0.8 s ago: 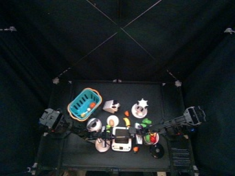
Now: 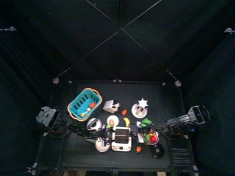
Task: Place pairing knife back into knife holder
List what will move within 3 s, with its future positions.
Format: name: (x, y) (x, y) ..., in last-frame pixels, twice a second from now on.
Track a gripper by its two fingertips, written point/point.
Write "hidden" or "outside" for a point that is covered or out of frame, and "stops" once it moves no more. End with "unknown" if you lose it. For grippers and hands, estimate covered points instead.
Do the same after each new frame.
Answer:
paring knife: (124, 135) (125, 124) (126, 113) (126, 104) (123, 104) (121, 104) (121, 103)
robot's left gripper: (117, 133)/(117, 141) (114, 128)/(114, 138) (110, 125)/(110, 134) (109, 124)/(109, 134) stops
robot's right gripper: (130, 136)/(129, 134) (131, 133)/(131, 131) (132, 120)/(133, 118) (133, 107)/(134, 105) (130, 105)/(131, 103) (127, 104)/(128, 102) (126, 104)/(127, 101)

